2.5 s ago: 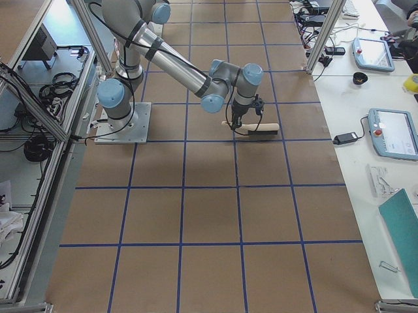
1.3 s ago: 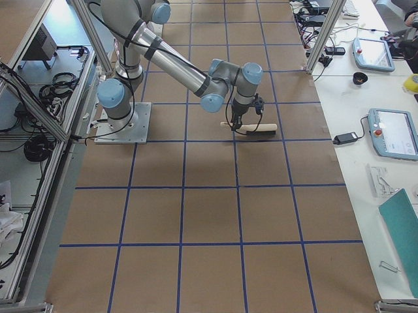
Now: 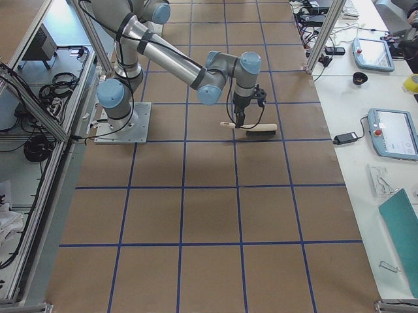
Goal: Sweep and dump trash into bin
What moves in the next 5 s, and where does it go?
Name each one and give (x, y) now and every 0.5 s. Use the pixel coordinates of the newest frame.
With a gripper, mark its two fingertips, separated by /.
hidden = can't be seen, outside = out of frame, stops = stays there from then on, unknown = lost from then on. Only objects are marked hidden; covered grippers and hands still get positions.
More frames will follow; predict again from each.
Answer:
robot's right gripper: (236, 115)/(237, 128) (235, 108)/(237, 122) (234, 97)/(235, 111) (233, 94)/(234, 109) (231, 91)/(233, 106) (231, 90)/(232, 105) (231, 87)/(232, 102) stops

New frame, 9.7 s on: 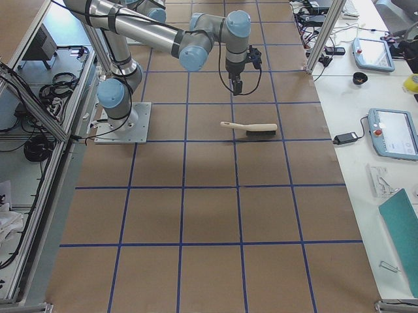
beige dustpan: hidden hidden hidden hidden (270, 5) (267, 12) (262, 19) (258, 27) (253, 32) (250, 35) (249, 35)
robot's left gripper: outside outside outside outside outside (255, 2)/(260, 3) (255, 7)/(259, 8) (253, 13)/(258, 13) (248, 17)/(253, 18) (246, 18)/(251, 19) (245, 17)/(251, 19)
robot's right gripper: (231, 79)/(236, 95) (234, 69)/(237, 85) (231, 48)/(234, 63) (226, 38)/(229, 52) (224, 39)/(228, 53) (225, 45)/(229, 57) (222, 42)/(226, 55) (219, 39)/(223, 53) (219, 39)/(222, 53) (218, 41)/(222, 54) (217, 44)/(223, 56)

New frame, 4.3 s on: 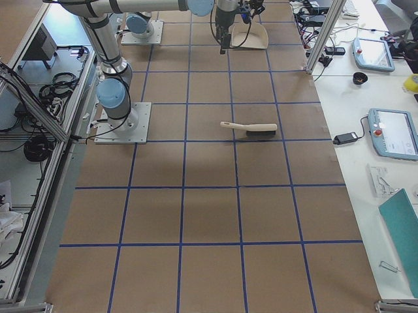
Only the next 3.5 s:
robot's left gripper: (247, 18)/(251, 19) (246, 18)/(250, 19) (244, 16)/(253, 18) (252, 1)/(266, 1) outside outside outside outside

